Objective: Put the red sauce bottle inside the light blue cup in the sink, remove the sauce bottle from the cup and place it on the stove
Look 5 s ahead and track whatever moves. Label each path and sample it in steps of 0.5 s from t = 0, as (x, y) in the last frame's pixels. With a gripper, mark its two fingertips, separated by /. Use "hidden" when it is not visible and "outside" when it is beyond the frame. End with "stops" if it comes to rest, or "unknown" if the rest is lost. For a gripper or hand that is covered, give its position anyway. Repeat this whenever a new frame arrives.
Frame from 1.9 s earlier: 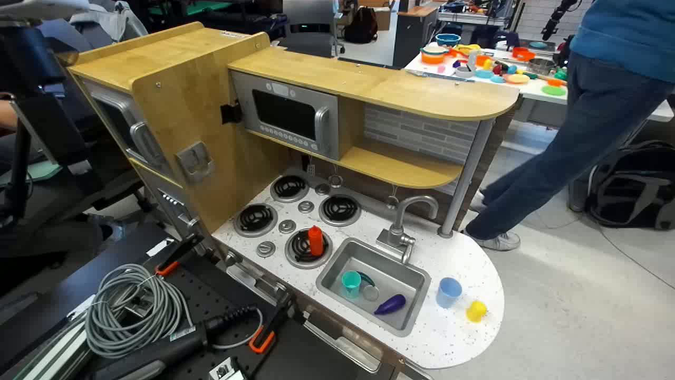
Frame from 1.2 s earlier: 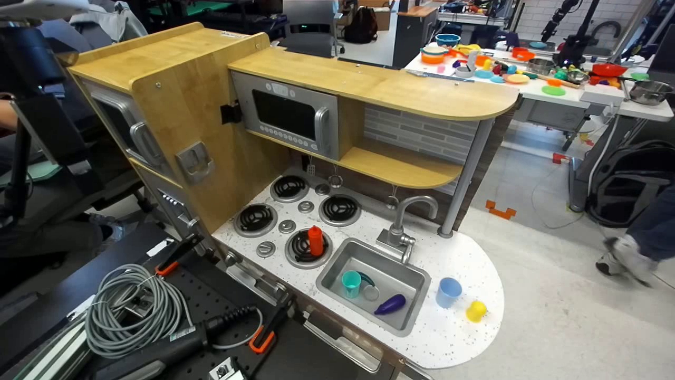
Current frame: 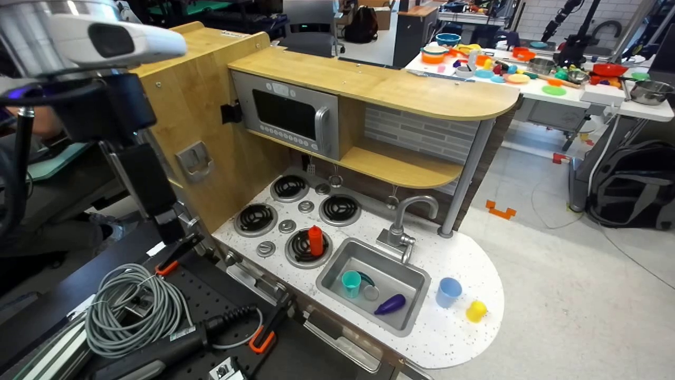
red sauce bottle: (315, 241) (315, 241) (315, 241) (315, 241) (315, 241) (315, 241) (315, 241) (315, 241) (315, 241) (318, 244) (330, 251)
gripper: (179, 239)/(161, 219) (280, 276)/(250, 248) (316, 287)/(284, 260) (334, 265)/(303, 244) (337, 249)/(308, 232) (337, 239)/(307, 225) (331, 243)/(302, 231) (330, 241)/(301, 231) (330, 239)/(303, 232) (326, 240)/(314, 236) (335, 246)/(323, 240)

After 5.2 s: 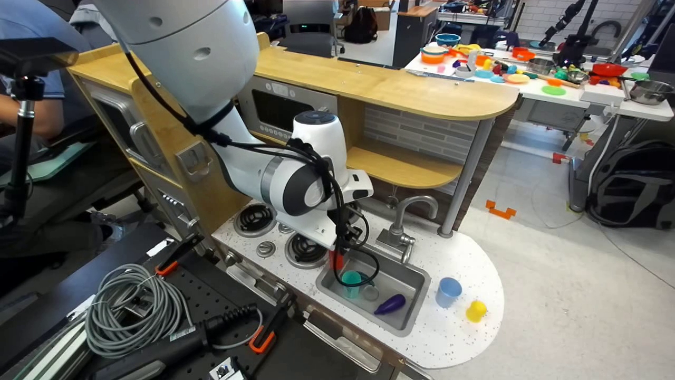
red sauce bottle: (336, 255) (342, 261) (348, 268) (353, 273) (354, 274) (355, 277) (355, 280) (355, 281) (354, 281) (353, 277) (352, 274)
gripper: (344, 251)/(332, 246) (354, 262)/(342, 256) (360, 269)/(348, 263) (360, 270)/(348, 264) (366, 274)/(341, 261) (370, 285)/(340, 269) (370, 286)/(339, 269) (368, 286)/(338, 270) (368, 286)/(338, 271) (361, 280)/(345, 272) (359, 277)/(347, 272)

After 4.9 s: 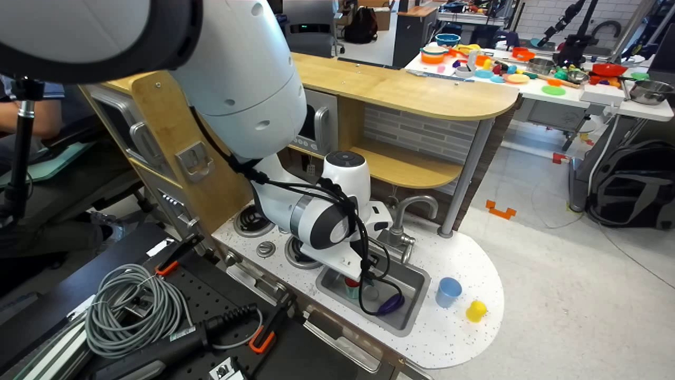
red sauce bottle: (352, 274) (348, 268) (343, 253) (331, 233) (314, 226) (307, 230) (308, 239) (310, 248) (311, 249) (312, 247) (313, 244)
gripper: (359, 277)/(347, 272) (353, 273)/(341, 267) (350, 249)/(337, 244) (337, 227)/(324, 222) (319, 220)/(306, 215) (312, 223)/(300, 219) (314, 234)/(301, 230) (316, 242)/(303, 238) (316, 243)/(303, 239) (317, 240)/(305, 235) (319, 237)/(305, 232)

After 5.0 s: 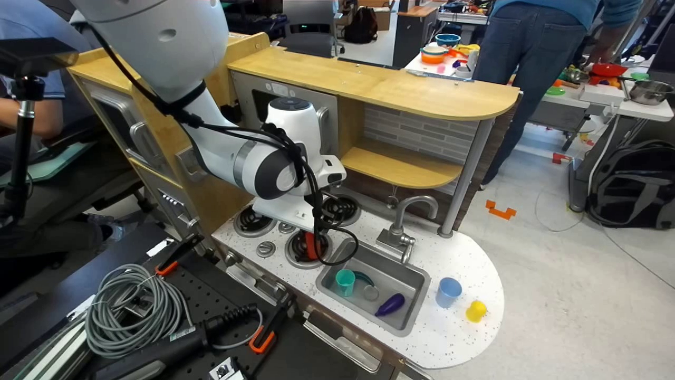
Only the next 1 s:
gripper: (319, 237)/(305, 232) (329, 239)/(300, 229) (338, 242)/(305, 229)

